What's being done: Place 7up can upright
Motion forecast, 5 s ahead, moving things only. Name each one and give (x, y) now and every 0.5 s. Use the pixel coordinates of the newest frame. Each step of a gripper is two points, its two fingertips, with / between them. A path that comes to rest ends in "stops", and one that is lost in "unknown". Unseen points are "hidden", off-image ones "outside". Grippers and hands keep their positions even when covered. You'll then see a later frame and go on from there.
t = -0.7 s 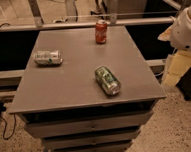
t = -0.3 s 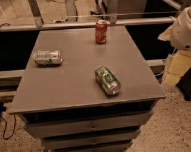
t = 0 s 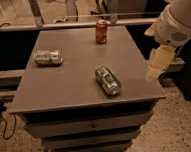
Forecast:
white and green 7up can: (48, 58) (48, 58) (48, 58) (48, 58) (48, 58) (48, 58) (48, 58) (48, 58) (48, 58) (49, 58) (48, 54)
robot gripper with yellow fingers: (149, 80)/(145, 33) (119, 68)/(116, 25) (102, 61)/(102, 21) (85, 59)/(88, 21) (60, 59)/(63, 22) (44, 66)/(48, 31) (38, 70)/(42, 36) (35, 73)/(41, 40) (38, 72)/(42, 47) (41, 68)/(43, 53) (41, 64)/(43, 50)

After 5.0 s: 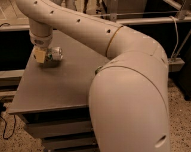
white and green 7up can: (48, 54) (47, 49) (51, 45) (57, 43) (63, 41) (72, 44) (82, 46) (89, 49) (91, 49) stops
robot gripper with yellow fingers: (41, 64)/(43, 50) (39, 58)/(42, 44) (42, 53)/(45, 40) (47, 48)/(50, 35) (52, 44)/(55, 31) (63, 46)/(66, 34) (73, 47)/(77, 36) (82, 48)/(86, 39) (85, 48)/(89, 39) (87, 48)/(90, 39) (89, 52)/(92, 39)

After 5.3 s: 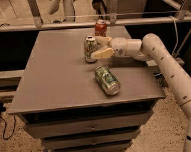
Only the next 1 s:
robot gripper with yellow fingers: (92, 56)/(94, 38) (101, 59)/(106, 36) (113, 57)/(119, 33)

